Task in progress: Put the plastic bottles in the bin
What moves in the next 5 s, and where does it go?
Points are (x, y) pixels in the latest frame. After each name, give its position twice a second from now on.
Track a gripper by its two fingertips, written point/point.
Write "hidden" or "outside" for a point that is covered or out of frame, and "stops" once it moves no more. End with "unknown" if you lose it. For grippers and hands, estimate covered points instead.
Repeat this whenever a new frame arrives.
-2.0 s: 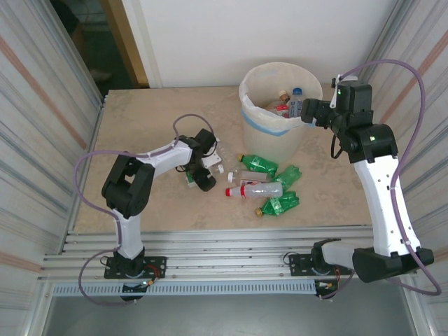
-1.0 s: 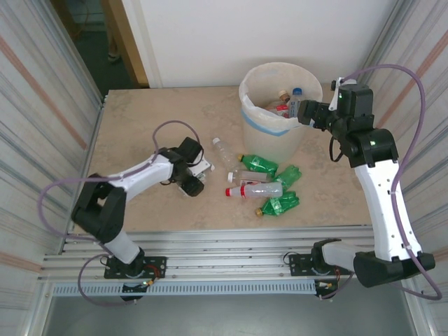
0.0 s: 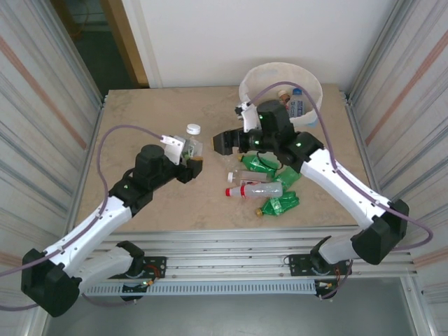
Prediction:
clear bottle with green label: (192, 146) (191, 145) (191, 144) (206, 128) (248, 81) (280, 70) (268, 85) (266, 94) stops
robot's left gripper: (187, 152)/(201, 159) (188, 149)/(201, 155) (189, 151)/(202, 158) (177, 146)/(198, 159) (170, 149)/(192, 162) (165, 150)/(189, 160) (163, 151)/(186, 157) (165, 151)/(189, 157) (168, 149)/(192, 151) (184, 154)/(204, 150) (201, 154)/(220, 148)
robot's right gripper: (213, 141)/(231, 135) (189, 152)/(202, 146) (187, 149)/(195, 145) (199, 135)/(207, 132) (256, 73)/(264, 72) (279, 67)/(287, 70) (267, 81)/(274, 85) (260, 87)/(272, 94) (275, 78)/(292, 87) (291, 92)/(316, 99) (299, 106)/(326, 112)

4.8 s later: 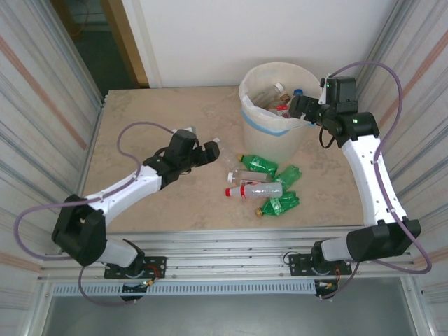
robot's left gripper: (196, 155)/(215, 149) (209, 153)/(227, 146) (216, 156)/(232, 148) (215, 152)/(232, 144) (215, 157)/(232, 149) (215, 156)/(231, 149) (216, 160)/(230, 153) (216, 159)/(228, 154) (215, 159)/(226, 153) (214, 157)/(225, 152) (212, 153)/(223, 148)
robot's right gripper: (297, 106)/(324, 112) (302, 106)/(330, 111) (300, 109)/(328, 112) (291, 109)/(318, 112) (280, 107)/(308, 107) (280, 106)/(309, 106) stops

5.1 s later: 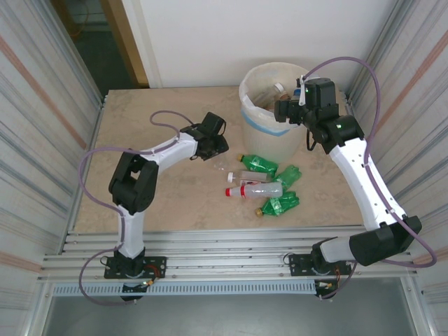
clear unlabelled bottle: (218, 153) (218, 141) (220, 129) (227, 121) (242, 118) (243, 119) (242, 121) (243, 125) (253, 117) (267, 103) (280, 88)
robot's left gripper: (211, 152)/(222, 148) (209, 143)/(220, 138) (214, 127)/(226, 126) (225, 120)/(237, 124) (236, 120)/(248, 128) (238, 121)/(249, 130) (240, 123)/(251, 132) (243, 124)/(253, 135) (244, 126)/(254, 136) (233, 117)/(253, 140) (204, 121)/(228, 142)
robot's right gripper: (282, 106)/(311, 104) (285, 105)/(313, 104) (283, 102)/(310, 103) (271, 100)/(292, 102) (246, 102)/(260, 102) (240, 113)/(252, 114) (241, 121)/(253, 121) (236, 127)/(250, 123) (234, 131)/(246, 128) (246, 115)/(257, 115) (283, 64)/(294, 67)

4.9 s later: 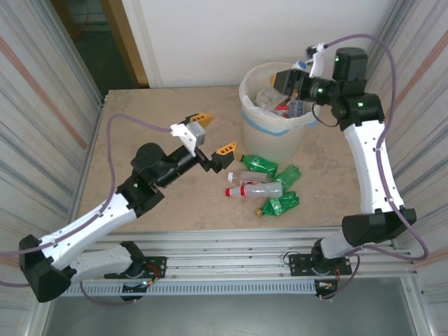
clear unlabelled bottle: (279, 87) (283, 91) (285, 95) (276, 101) (269, 106) (265, 107) stops
robot's left gripper: (214, 119)/(236, 143) (186, 124)/(213, 136) (184, 136)/(210, 142) (183, 139)/(208, 143) (186, 140)/(211, 143) (198, 142)/(221, 151) (238, 163)/(249, 187) (248, 177)/(254, 197) (254, 181)/(258, 197) stops
robot's right gripper: (272, 79)/(283, 82) (288, 59)/(299, 64) (279, 83)/(292, 88) (264, 98)/(279, 99) (258, 93)/(277, 94) (265, 80)/(284, 83) (289, 93)/(315, 97) (311, 100)/(337, 109) (311, 102)/(336, 112) stops

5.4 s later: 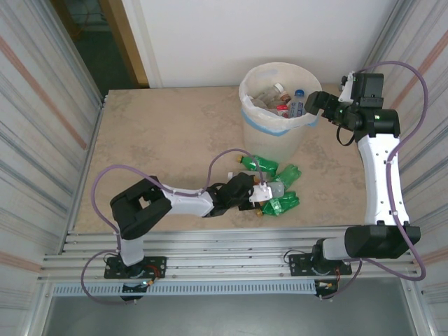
clear bottle with red cap: (258, 190) (258, 190) (255, 170) (253, 150) (251, 132) (254, 124) (260, 109) (280, 85) (306, 82) (309, 90) (299, 94)
clear bottle with blue cap: (297, 108) (297, 108) (297, 108) (297, 108) (297, 108) (297, 108) (297, 108) (297, 108) (296, 108) (294, 108) (287, 108)
robot's left gripper: (257, 182)/(260, 198) (257, 183)/(260, 195) (260, 180)/(262, 190) (251, 155)/(257, 165) (245, 132)/(254, 139) (249, 127)/(258, 134) (241, 118)/(264, 137) (214, 122)/(240, 140) (198, 133)/(226, 145) stops
robot's right gripper: (312, 103)/(337, 113) (311, 104)/(336, 114) (312, 104)/(337, 113) (299, 100)/(319, 106) (262, 115)/(276, 107) (247, 117)/(257, 111) (251, 103)/(260, 100) (290, 49)/(303, 47) (300, 64)/(313, 63) (299, 70)/(312, 68) (280, 86)/(305, 81)

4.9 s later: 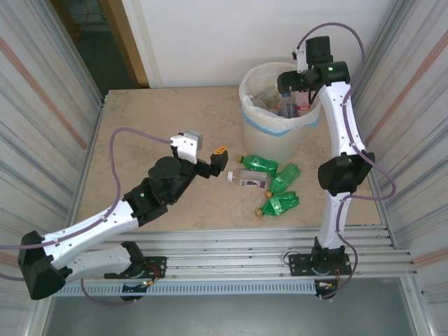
clear bottle with red cap: (300, 94) (294, 94) (289, 93) stops
green bottle with yellow cap: (279, 204) (279, 204) (279, 204) (279, 204) (279, 204) (279, 204) (279, 204) (282, 206) (284, 208) (289, 202) (295, 195)
robot's left gripper: (197, 136)/(224, 146) (197, 136)/(224, 146) (197, 138)/(224, 148) (194, 142)/(221, 150) (183, 149)/(209, 152) (174, 154)/(199, 151) (176, 158)/(201, 156) (176, 161)/(200, 158) stops
robot's right gripper: (283, 85)/(307, 81) (272, 83)/(297, 78) (280, 67)/(302, 63) (285, 80)/(311, 79) (305, 134)/(334, 142) (295, 197)/(318, 212) (274, 195)/(294, 212) (269, 197)/(287, 213) (275, 202)/(289, 215) (278, 202)/(292, 215) (282, 202)/(293, 212)

